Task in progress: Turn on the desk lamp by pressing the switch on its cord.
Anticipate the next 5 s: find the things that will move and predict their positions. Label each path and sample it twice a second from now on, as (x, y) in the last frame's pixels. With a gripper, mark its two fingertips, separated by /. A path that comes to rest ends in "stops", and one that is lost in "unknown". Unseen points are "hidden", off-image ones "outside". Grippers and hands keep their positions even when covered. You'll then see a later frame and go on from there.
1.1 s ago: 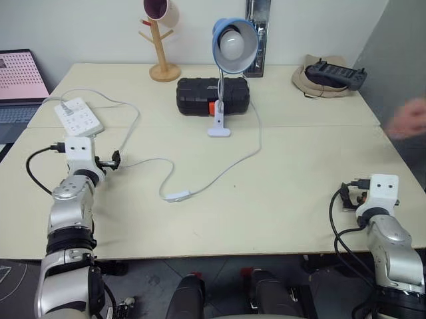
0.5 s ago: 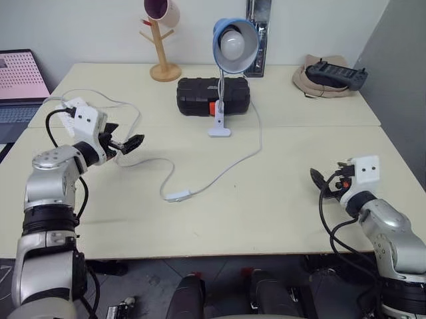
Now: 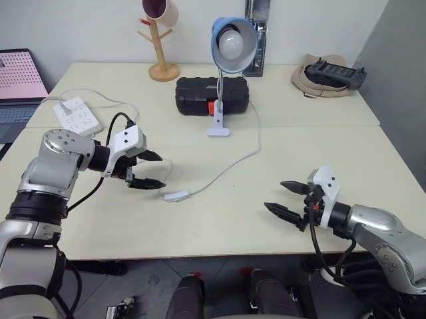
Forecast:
white inline cord switch: (177, 197) (178, 196) (178, 196) (182, 191) (208, 172) (228, 159) (240, 160) (252, 161) stops
left gripper: (166, 185)/(163, 159) (174, 203)/(179, 177) (173, 209)/(178, 186) (179, 198)/(179, 188) (204, 182)/(202, 176) (226, 170)/(222, 166) (238, 172)/(234, 169) (250, 174)/(246, 172) stops
right gripper: (264, 203)/(280, 183) (249, 212)/(265, 190) (247, 228)/(262, 203) (246, 226)/(262, 201) (243, 217)/(260, 197) (247, 193)/(261, 182) (247, 177)/(256, 172) (246, 160)/(252, 161) (246, 163)/(252, 164) stops

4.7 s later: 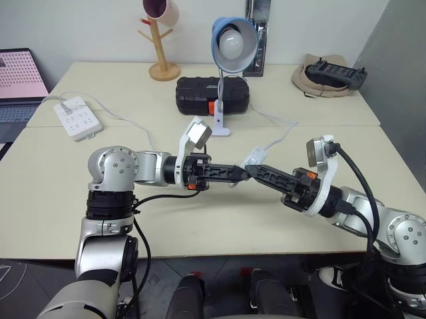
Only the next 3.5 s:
white inline cord switch: (254, 159) (254, 159) (255, 158) (256, 158) (254, 156) (245, 160) (236, 165) (228, 168)
left gripper: (251, 175)/(247, 173) (252, 175)/(248, 172) (253, 175)/(249, 172) (254, 174)/(250, 171) (252, 172)/(248, 169) (239, 171)/(236, 161) (225, 170)/(224, 153) (210, 163)/(210, 140)
right gripper: (245, 167)/(252, 166) (245, 165)/(252, 165) (246, 163)/(252, 164) (246, 163)/(252, 163) (246, 160)/(253, 160) (251, 171)/(264, 165) (256, 181)/(274, 170) (262, 189)/(285, 173)

